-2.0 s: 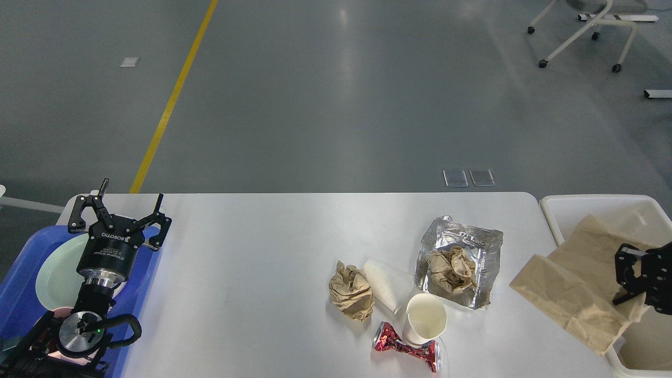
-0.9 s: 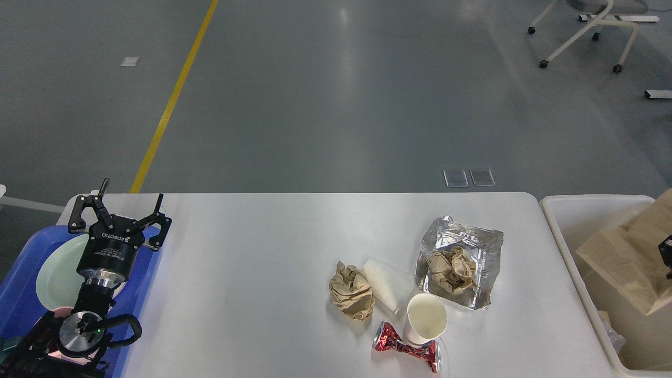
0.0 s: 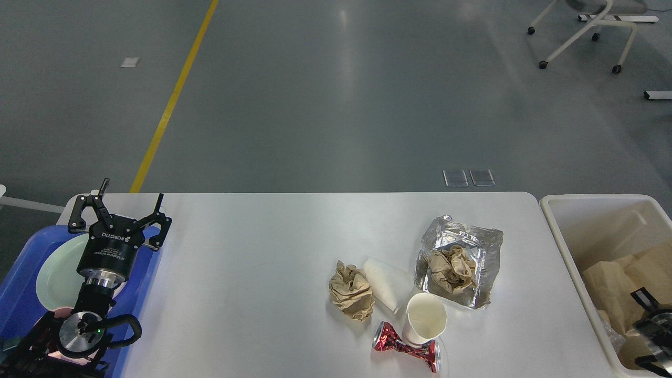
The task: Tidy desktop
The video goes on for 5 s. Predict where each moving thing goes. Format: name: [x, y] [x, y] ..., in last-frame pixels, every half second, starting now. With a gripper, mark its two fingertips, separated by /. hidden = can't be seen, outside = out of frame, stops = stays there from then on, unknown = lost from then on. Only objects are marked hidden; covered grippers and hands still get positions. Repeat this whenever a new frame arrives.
brown paper bag: [643, 291] [645, 309] [636, 330] [631, 341] stops
robot's right gripper: [665, 308]/[665, 308] [657, 294]/outside [658, 292]/outside [634, 272]/outside [604, 243]/[660, 256] [536, 217]/[596, 219] [488, 237]/[552, 237] [484, 221]/[547, 223] [480, 220]/[535, 227] [448, 241]/[492, 254] [437, 257]/[476, 272]

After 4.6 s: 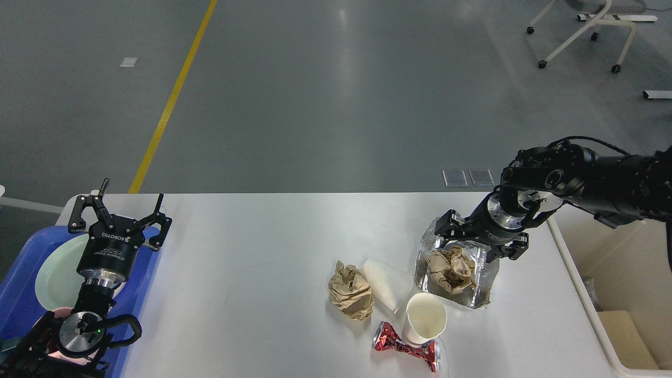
crumpled brown paper ball: [452, 270] [452, 271] [453, 274] [456, 278] [457, 276] [481, 252] [512, 248] [570, 252] [654, 257] [666, 298] [648, 307]
robot's right gripper: [444, 242]/[487, 255] [436, 260]/[475, 275] [435, 256]/[472, 272] [452, 270]/[452, 270] [450, 268]/[450, 268] [472, 240]/[472, 240] [503, 230]/[503, 230] [517, 227]/[517, 227] [634, 229]/[634, 229] outside [643, 308]/[643, 308]

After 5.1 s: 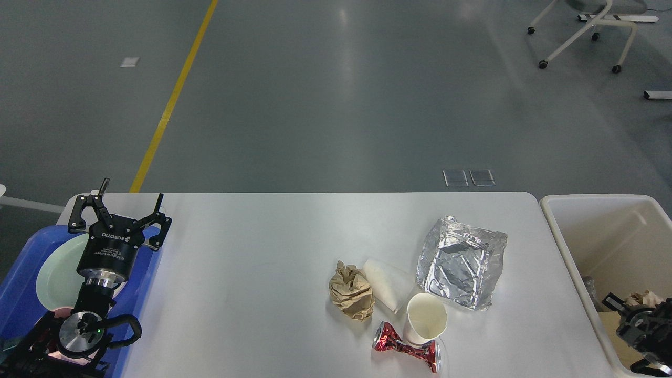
crumpled brown paper ball: [645, 308] [644, 309] hidden [606, 323] stops
robot's right gripper: [637, 311]/[637, 311] [618, 300]/[660, 331] [618, 294]/[661, 325] [596, 254]/[642, 275] [555, 200]/[607, 211] [516, 175]/[578, 182] [492, 189]/[558, 193] [496, 198]/[558, 204] [499, 234]/[549, 245] [480, 257]/[522, 270] [475, 263]/[516, 277]

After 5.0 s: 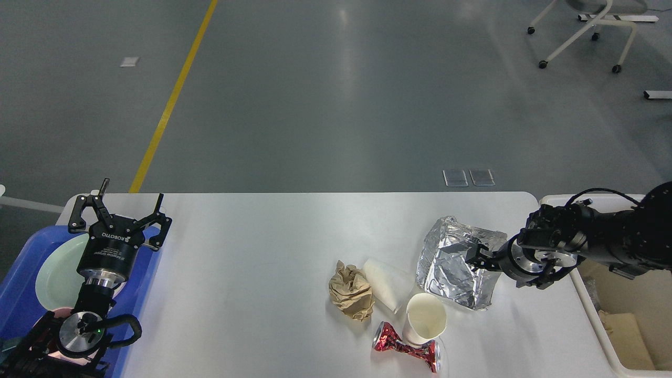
silver foil tray: [461, 264] [461, 264] [462, 265] [468, 265] [476, 250] [493, 211] [512, 215] [580, 205] [644, 234] [637, 276] [635, 282]
robot's right gripper: [476, 264]/[517, 278] [474, 273]/[508, 287] [488, 281]/[494, 284] [491, 284]/[491, 284] [512, 259]/[512, 259] [530, 221]/[530, 221] [550, 223]/[550, 223] [632, 221]/[632, 221] outside outside outside

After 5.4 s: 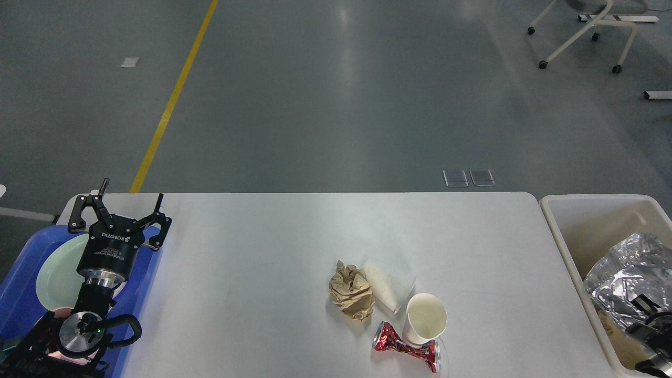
silver foil tray: [635, 282] [613, 305] [614, 302] [614, 302] [614, 302] [614, 302] [614, 302] [614, 302] hidden hidden hidden
robot's right gripper: [653, 299]/outside [656, 292]/outside [656, 262]/outside [602, 184]/[656, 196] [504, 167]/[563, 159] [491, 216]/[556, 216] [461, 189]/[522, 190] [338, 236]/[385, 225] [329, 285]/[369, 271] [329, 296]/[367, 283] [345, 294]/[346, 294]

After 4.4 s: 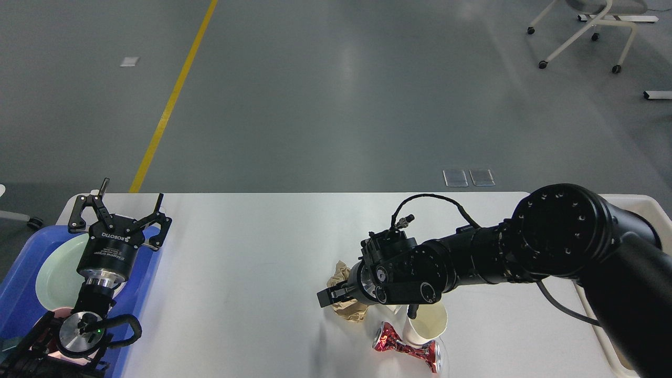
crumpled brown paper ball: [349, 292] [343, 293] [341, 301] [386, 276] [431, 250] [478, 238] [547, 239] [623, 239] [664, 266] [653, 300] [644, 305]
robot's right gripper: [329, 293]/[366, 281] [342, 294]/[350, 291] [343, 302]/[343, 302] [347, 287]/[347, 287] [410, 230]/[410, 230] [494, 229]/[494, 229] [549, 201]/[549, 201] [667, 216]/[667, 216] outside [655, 303]/[655, 303] [623, 292]/[665, 324]

